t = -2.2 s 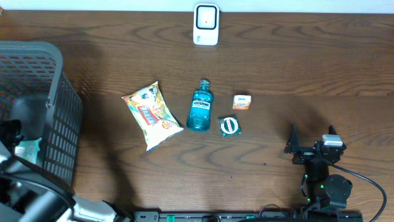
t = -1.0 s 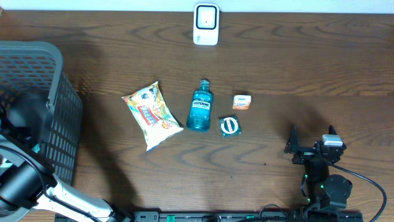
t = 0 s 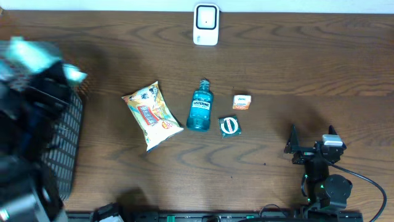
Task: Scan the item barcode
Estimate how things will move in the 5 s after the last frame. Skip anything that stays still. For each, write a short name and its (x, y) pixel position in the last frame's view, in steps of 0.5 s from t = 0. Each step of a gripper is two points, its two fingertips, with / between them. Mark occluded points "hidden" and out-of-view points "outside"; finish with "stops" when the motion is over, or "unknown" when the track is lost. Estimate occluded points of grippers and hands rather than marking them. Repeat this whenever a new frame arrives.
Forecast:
teal wipes packet: (42, 62) (172, 75) (179, 91) (179, 93) (179, 95) stops
robot's left gripper: (66, 71)/(70, 65) (176, 88)/(183, 87) (174, 99)/(184, 97) (155, 90)/(183, 81) (112, 5)/outside (78, 24)/(136, 28) (55, 47)/(116, 52) outside/(26, 182) outside outside outside
robot's right gripper: (293, 125)/(327, 126) (293, 125)/(327, 126) (293, 125)/(327, 126) (293, 125)/(327, 126) (293, 125)/(327, 126) (293, 125)/(327, 126) (287, 125)/(316, 125) (264, 139)/(279, 132) (255, 155)/(263, 142) (271, 126)/(293, 127) (247, 97)/(278, 102)

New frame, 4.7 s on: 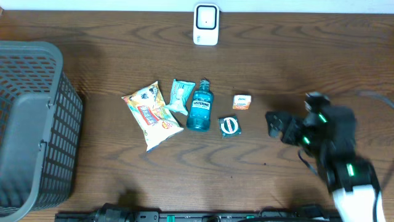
small orange tissue pack: (242, 102) hidden hidden hidden hidden hidden (240, 114) (228, 129) (217, 95) (204, 27) hidden
robot's right gripper: (267, 113)/(294, 121) (233, 101)/(260, 92) (229, 106)/(247, 85) (233, 109)/(247, 91) (235, 108)/(247, 93) (240, 101)/(241, 101) (239, 116)/(240, 116) (226, 137)/(228, 138) (217, 84)/(218, 85) (203, 24)/(204, 24) (205, 12)/(207, 12)

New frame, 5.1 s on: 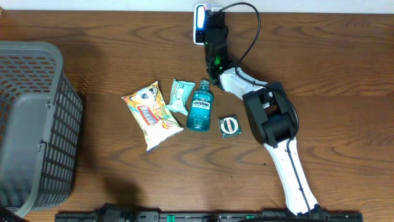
robot's left gripper: outside outside (5, 154)/(51, 142) (62, 130)/(91, 118) (84, 131)/(108, 117) (87, 132)/(110, 118) (90, 137)/(114, 122) (93, 147)/(118, 131) (95, 167)/(122, 151) stops
robot's right gripper: (207, 13)/(208, 13) (210, 13)/(211, 13) (312, 10)/(313, 11) outside outside outside (378, 56)/outside (273, 59)/(301, 61) (242, 97)/(267, 116) (228, 108)/(242, 134) (221, 112)/(233, 136)

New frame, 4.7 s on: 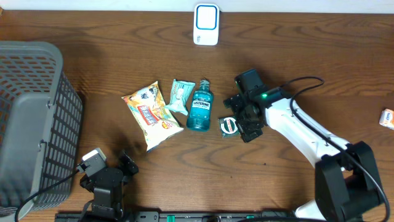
dark green box with white ring: (229, 126) (227, 127) (226, 128) (227, 146) (228, 157) (224, 151) (221, 129) (227, 79) (229, 32) (215, 21) (206, 14)
robot's right gripper: (228, 109)/(241, 134) (220, 117)/(229, 134) (220, 125)/(230, 136) (220, 145)/(232, 156) (221, 151)/(233, 163) (219, 148)/(230, 159) (216, 126)/(223, 138) (234, 68)/(245, 75) (220, 25)/(235, 26) (202, 13)/(217, 11) (203, 13)/(217, 12)

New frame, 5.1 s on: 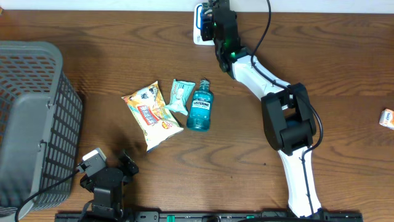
dark green box with white ring: (206, 14) (272, 25) (339, 65) (362, 89) (364, 93) hidden (364, 93) stops
blue Listerine bottle: (201, 107) (201, 107) (201, 107) (201, 107) (201, 107) (201, 107) (201, 107) (204, 109) (211, 114) (212, 115) (213, 116)
robot's right gripper: (203, 15)/(218, 13) (258, 28)/(274, 27) (351, 61)/(367, 69) (364, 82)/(386, 99) (346, 57)/(368, 78) (227, 62)/(254, 70) (187, 98)/(213, 96) (201, 104)/(216, 103) (206, 113)/(214, 110) (207, 118)/(215, 114) (208, 119)/(214, 115)

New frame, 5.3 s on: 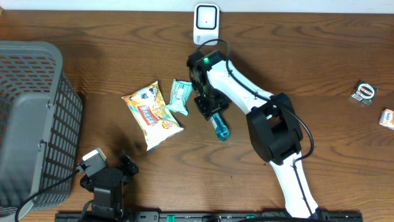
teal wipes packet: (180, 96) (180, 96) (180, 96) (180, 96) (180, 96) (180, 96) (180, 96) (180, 96) (180, 96) (179, 91) (179, 71)
blue Listerine bottle: (214, 117) (214, 117) (214, 117) (214, 117) (214, 117) (214, 117) (215, 119) (211, 125) (203, 128) (201, 120) (207, 100)
robot's right gripper: (209, 119)/(218, 115) (208, 115)/(221, 109) (207, 109)/(221, 103) (214, 96)/(237, 87) (208, 136)/(233, 125) (216, 137)/(231, 130) (218, 134)/(226, 131) (217, 143)/(223, 140) (210, 139)/(213, 136) (207, 120)/(211, 115) (215, 116)/(221, 111)

